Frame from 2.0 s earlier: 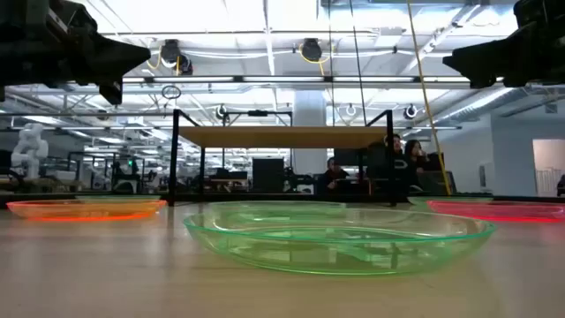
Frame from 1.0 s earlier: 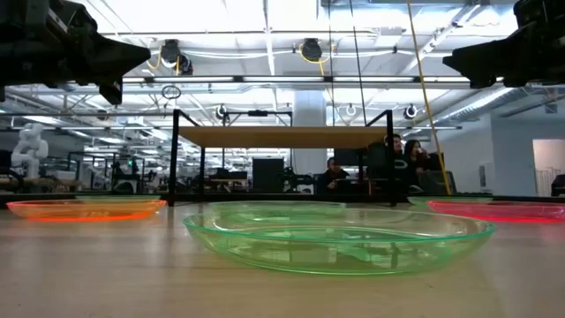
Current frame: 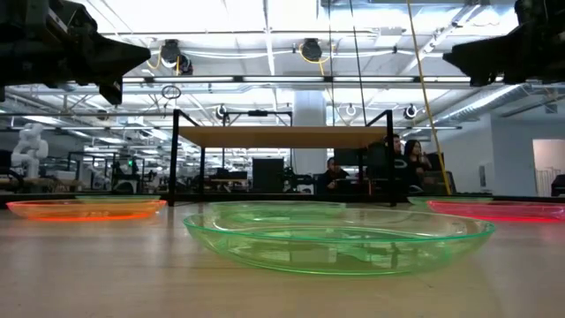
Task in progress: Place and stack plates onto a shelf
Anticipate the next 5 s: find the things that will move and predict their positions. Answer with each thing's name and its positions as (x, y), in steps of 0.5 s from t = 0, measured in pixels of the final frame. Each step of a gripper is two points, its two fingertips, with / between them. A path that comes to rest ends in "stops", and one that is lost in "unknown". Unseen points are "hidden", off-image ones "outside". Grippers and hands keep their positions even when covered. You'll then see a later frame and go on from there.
translucent green plate: (450, 201) (450, 201) (450, 201) (450, 201) (450, 201) (450, 201) (450, 201) (450, 201) (448, 201) (451, 196) (454, 180)
robot's right gripper: (457, 50)/(446, 56) (452, 7)/(443, 22) (413, 25)/(406, 41) (426, 7)/(413, 27) outside (398, 48)/(400, 53) (449, 142)/(455, 141) (454, 182)/(464, 172) (451, 192)/(459, 182) (455, 203)/(461, 197) (452, 196)/(452, 196)

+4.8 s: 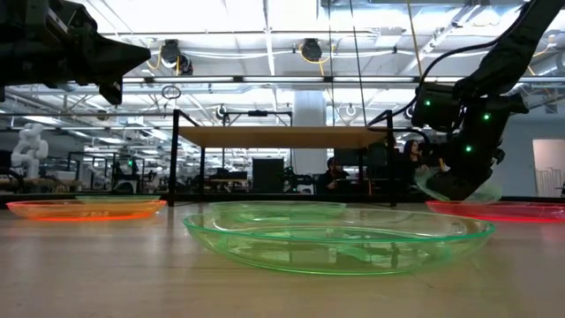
translucent green plate: (458, 187) (447, 168) (436, 149) (419, 117) (371, 75) (333, 98) (320, 118) (319, 124) stops
robot's right gripper: (456, 200)/(456, 200) (439, 180)/(439, 180) (427, 143)/(427, 143) (405, 71)/(405, 71) (352, 43)/(352, 43) (316, 82)/(316, 82) (311, 108)/(311, 108) (307, 106)/(308, 106) (302, 76)/(305, 75) outside outside

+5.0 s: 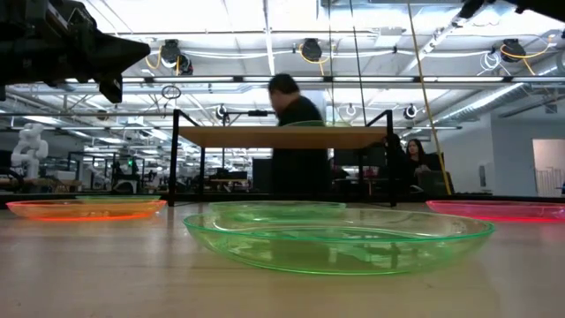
translucent green plate: (277, 211) (277, 211) (277, 211) (277, 211) (277, 211) (277, 211) (277, 211) (282, 202) (300, 106) (313, 49) (316, 76)
robot's left gripper: (150, 49)/(150, 48) (145, 18)/(144, 17) (171, 46)/(171, 46) (187, 118)/(186, 118) (227, 132)/(216, 138) (227, 181)/(206, 201) (237, 199)/(217, 223) (232, 209)/(229, 212) (252, 102)/(252, 103) (285, 52)/(285, 52) (301, 99)/(301, 99)

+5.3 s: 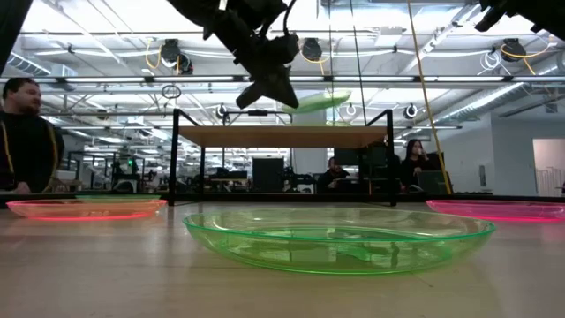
translucent green plate: (316, 102) (319, 102) (320, 117) (320, 116) (320, 119) (321, 125) stops
robot's left gripper: (298, 105)/(298, 105) (301, 105)/(301, 105) (301, 124)/(301, 124) (303, 120)/(302, 121) (301, 122)/(300, 123) (304, 117)/(300, 124) (297, 103)/(293, 111) (273, 53)/(271, 58) (232, 25)/(231, 23) (198, 7)/(197, 4) (182, 15)/(180, 12)

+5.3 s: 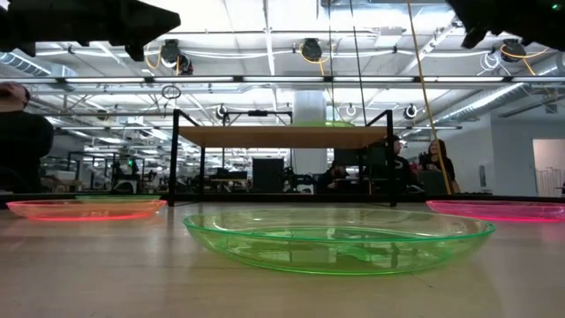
translucent pink plate: (500, 210) (500, 210) (500, 210) (500, 210) (501, 210) (501, 210) (469, 179) (412, 106) (348, 41) (329, 88) (319, 114)
robot's right gripper: outside (409, 33)/(404, 43) (436, 83)/(429, 94) (494, 149)/(483, 152) (533, 198)/(525, 195) (534, 204)/(532, 203) (512, 174)/(512, 174) (425, 47)/(425, 47) (351, 20)/(351, 20) (320, 78)/(320, 78) (315, 102)/(315, 101)

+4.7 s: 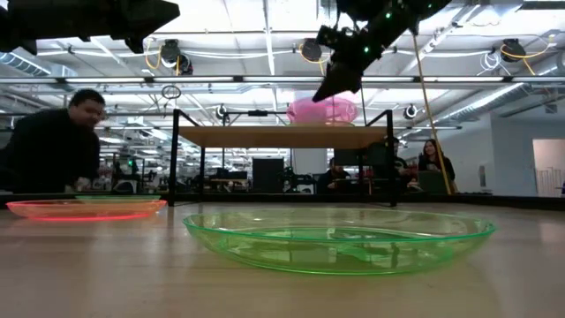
translucent pink plate: (321, 111) (318, 117) (321, 125) stops
robot's right gripper: (318, 98)/(318, 98) (315, 102)/(315, 101) (320, 108)/(320, 107) (318, 77)/(319, 76) outside (399, 35)/(400, 38) (366, 56)/(368, 58) (331, 100)/(334, 100) (332, 124)/(334, 124) (331, 124)/(334, 125) (365, 9)/(366, 12)

